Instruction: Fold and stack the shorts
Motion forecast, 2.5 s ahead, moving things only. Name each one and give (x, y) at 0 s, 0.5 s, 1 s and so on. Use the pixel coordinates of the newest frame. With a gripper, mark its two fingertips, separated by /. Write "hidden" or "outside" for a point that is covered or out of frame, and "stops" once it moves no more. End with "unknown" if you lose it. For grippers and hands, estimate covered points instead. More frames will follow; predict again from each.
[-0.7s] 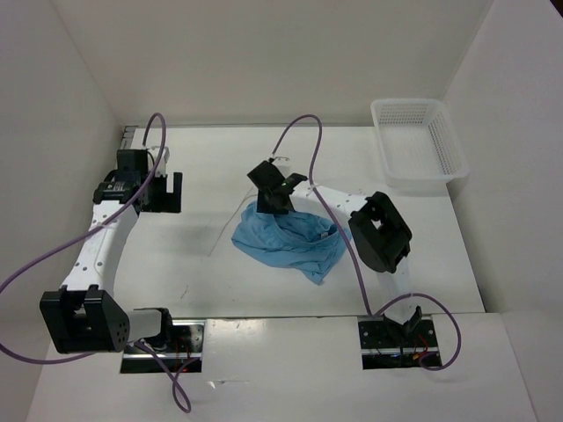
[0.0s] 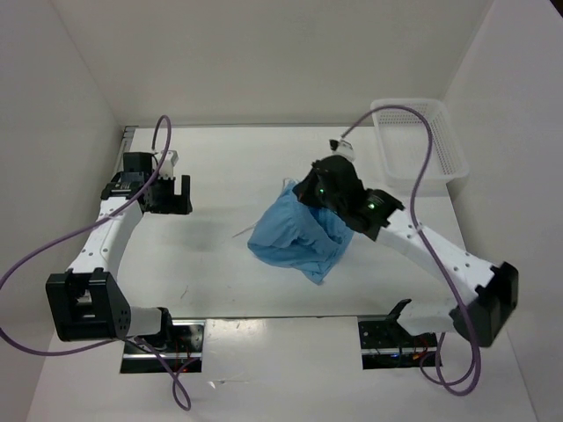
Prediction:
blue shorts: (301, 232) (303, 237) (303, 238) (303, 238) (303, 234) (286, 212)
robot's left gripper: (162, 207)/(191, 209) (168, 209)/(195, 211) (170, 205)/(197, 207) (171, 203)/(198, 205) (172, 202)/(198, 204) (171, 197)/(198, 199)
robot's right gripper: (296, 188)/(296, 188) (333, 246)/(337, 249) (336, 243)/(348, 254) (339, 237)/(350, 246) (341, 238)/(344, 240) (315, 205)/(317, 207)

